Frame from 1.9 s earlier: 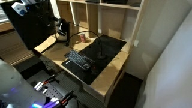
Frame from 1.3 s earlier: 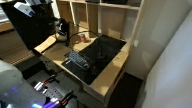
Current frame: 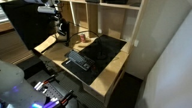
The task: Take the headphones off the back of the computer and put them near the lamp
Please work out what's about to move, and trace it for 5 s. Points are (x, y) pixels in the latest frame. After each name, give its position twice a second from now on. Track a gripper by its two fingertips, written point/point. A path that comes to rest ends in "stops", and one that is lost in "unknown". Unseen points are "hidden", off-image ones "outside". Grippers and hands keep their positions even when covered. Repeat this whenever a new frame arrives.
black and white headphones: (62, 27) (62, 27) (62, 27) (62, 27) (62, 27) (63, 21) (66, 11) (71, 6) (82, 8) (95, 12) (105, 15)
gripper: (61, 21)/(52, 20) (62, 21)/(54, 20) (63, 22)/(56, 21) (63, 23)/(58, 23) (63, 24)/(59, 23) (63, 16)/(59, 15) (66, 2)/(63, 0) (76, 0)/outside (79, 4)/outside (100, 11)/(100, 6) (109, 14)/(110, 8)

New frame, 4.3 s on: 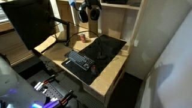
black and white headphones: (90, 10) (100, 14) (110, 20) (114, 40) (115, 46) (113, 49) (112, 48) (111, 48) (111, 50) (111, 53) (109, 58)
gripper: (91, 8)/(89, 3) (106, 13)/(107, 8) (108, 19)/(109, 13) (113, 38)/(116, 34) (113, 44)/(116, 41) (112, 47)/(114, 43) (111, 47)/(113, 44) (110, 49)/(113, 46) (109, 51)/(111, 48) (104, 58)/(107, 56) (99, 66)/(101, 64)

